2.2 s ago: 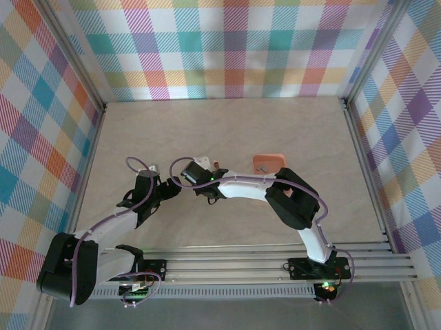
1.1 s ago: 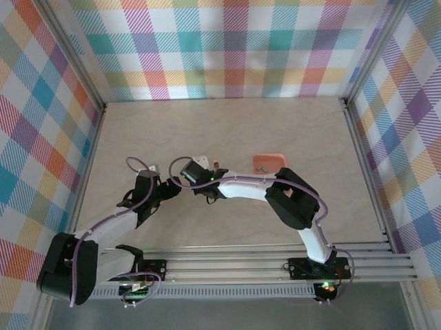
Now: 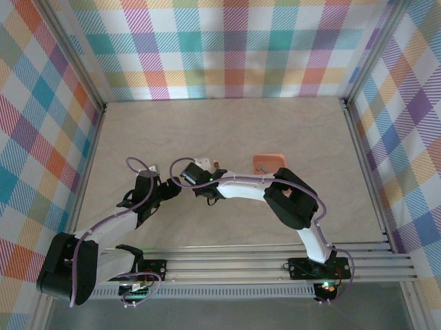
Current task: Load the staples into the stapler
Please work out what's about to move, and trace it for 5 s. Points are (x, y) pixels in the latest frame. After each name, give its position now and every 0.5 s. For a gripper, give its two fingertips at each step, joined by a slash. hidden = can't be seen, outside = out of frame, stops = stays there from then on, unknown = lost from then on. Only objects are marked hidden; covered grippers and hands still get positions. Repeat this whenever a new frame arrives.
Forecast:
robot's left gripper: (160, 188)/(176, 182) (160, 188)/(176, 182) (160, 188)/(176, 182) (160, 188)/(176, 182) (160, 186)/(176, 180) (160, 186)/(176, 180) (160, 186)/(176, 180) (160, 186)/(176, 180) (161, 186)/(177, 180) (168, 170)/(183, 165) (176, 157)/(191, 152)
robot's right gripper: (203, 183)/(205, 182) (202, 183)/(206, 182) (202, 183)/(207, 182) (202, 180)/(208, 178) (204, 177)/(210, 177) (203, 178)/(208, 179) (204, 181)/(208, 181) (204, 181)/(207, 182) (204, 181)/(209, 181) (208, 175)/(215, 176) (215, 184)/(222, 186)

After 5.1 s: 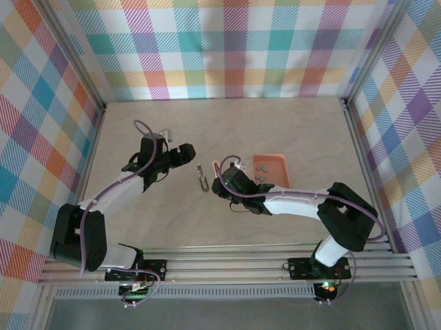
robot's left gripper: (177, 156)/(192, 150) (189, 148)/(203, 143) (196, 152)/(208, 148) (198, 156)/(208, 152) (198, 159)/(207, 155) (199, 160)/(208, 156) (199, 161)/(208, 157) (200, 161)/(209, 157) (202, 162)/(209, 159) (202, 164)/(209, 161) (203, 167)/(210, 164)
robot's right gripper: (215, 184)/(222, 186) (217, 186)/(224, 190) (218, 187)/(224, 192) (214, 191)/(220, 195) (211, 188)/(216, 192) (208, 187)/(214, 191) stops

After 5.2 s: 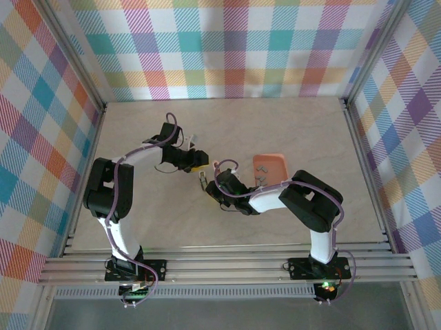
robot's left gripper: (204, 168)/(210, 164) (206, 168)/(212, 165) (206, 172)/(212, 170) (203, 174)/(210, 171) (196, 180)/(204, 174) (188, 182)/(195, 175) (187, 181)/(193, 174) (187, 181)/(193, 175) (187, 181)/(193, 175) (187, 181)/(194, 175) (186, 173)/(194, 166)
robot's right gripper: (209, 187)/(212, 189) (209, 187)/(213, 189) (209, 187)/(213, 190) (211, 184)/(216, 188) (207, 171)/(213, 175) (204, 177)/(210, 181) (204, 181)/(210, 184) (205, 184)/(209, 186) (206, 186)/(210, 188) (205, 186)/(210, 188) (205, 178)/(211, 180)

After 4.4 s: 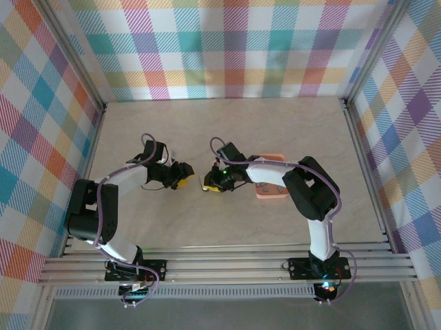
robot's left gripper: (187, 181)/(193, 175) (186, 175)/(194, 168) (190, 162)/(198, 156) (206, 159)/(214, 154) (215, 160)/(222, 155) (219, 161)/(226, 157) (220, 161)/(227, 157) (223, 163)/(229, 160) (225, 168)/(231, 164) (228, 172)/(234, 169) (227, 178)/(234, 175)
robot's right gripper: (205, 186)/(209, 188) (205, 179)/(211, 182) (213, 181)/(219, 183) (224, 185)/(230, 189) (224, 182)/(229, 186) (225, 185)/(229, 189) (225, 185)/(229, 188) (225, 186)/(229, 188) (226, 185)/(231, 188) (230, 183)/(236, 186) (234, 184)/(240, 187)

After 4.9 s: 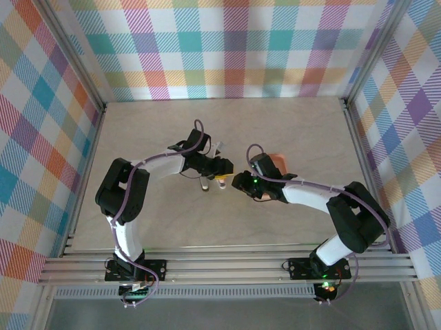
robot's left gripper: (227, 176)/(234, 174) (225, 181)/(232, 179) (227, 181)/(233, 179) (223, 171)/(234, 169) (200, 162)/(212, 157) (196, 167)/(209, 162) (191, 161)/(206, 156) (144, 151)/(169, 145) (129, 169)/(153, 164) (134, 167)/(157, 163) (134, 166)/(157, 162)
robot's right gripper: (234, 183)/(240, 187) (234, 184)/(240, 187) (234, 184)/(240, 188) (233, 180)/(240, 184) (224, 177)/(231, 180) (222, 181)/(227, 184) (229, 170)/(237, 173) (289, 153)/(315, 155) (297, 164)/(321, 164) (292, 159)/(315, 158) (288, 158)/(310, 156)

